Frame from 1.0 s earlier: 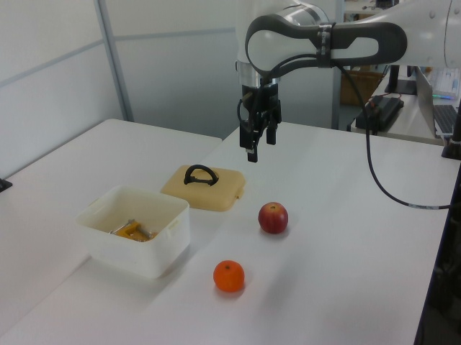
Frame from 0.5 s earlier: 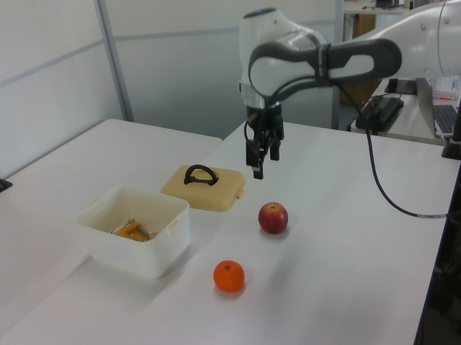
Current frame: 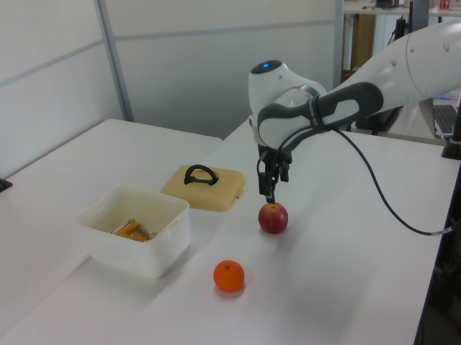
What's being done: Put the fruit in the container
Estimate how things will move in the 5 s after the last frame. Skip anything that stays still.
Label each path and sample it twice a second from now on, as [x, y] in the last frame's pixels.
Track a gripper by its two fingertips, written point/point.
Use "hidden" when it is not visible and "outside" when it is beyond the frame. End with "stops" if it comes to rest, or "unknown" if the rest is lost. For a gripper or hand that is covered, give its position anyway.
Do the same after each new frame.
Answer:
red apple: [273, 218] [273, 218] [267, 217] [244, 196] [199, 173] [165, 189] [163, 225] stops
orange: [229, 276] [229, 276] [229, 276] [229, 276] [229, 276] [229, 276] [229, 276] [229, 276] [229, 276] [228, 278] [215, 266]
gripper: [284, 182]/[271, 202] [285, 199]/[274, 221] [276, 217]/[264, 239] [251, 185]/[234, 202] [204, 175]/[179, 186] [174, 180]/[147, 189] [173, 182]/[144, 195] [203, 209]/[179, 231] [219, 247]/[201, 274] [231, 263]/[215, 293] [227, 264]/[214, 288]

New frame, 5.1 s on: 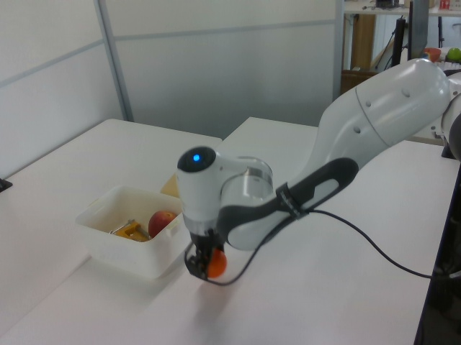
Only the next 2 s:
orange: [211, 262] [177, 198] [159, 201] [144, 240] [141, 248]
gripper: [219, 255]/[204, 277] [186, 193]/[164, 207] [170, 196]/[146, 206] [171, 186]/[141, 199] [215, 190]/[193, 210]

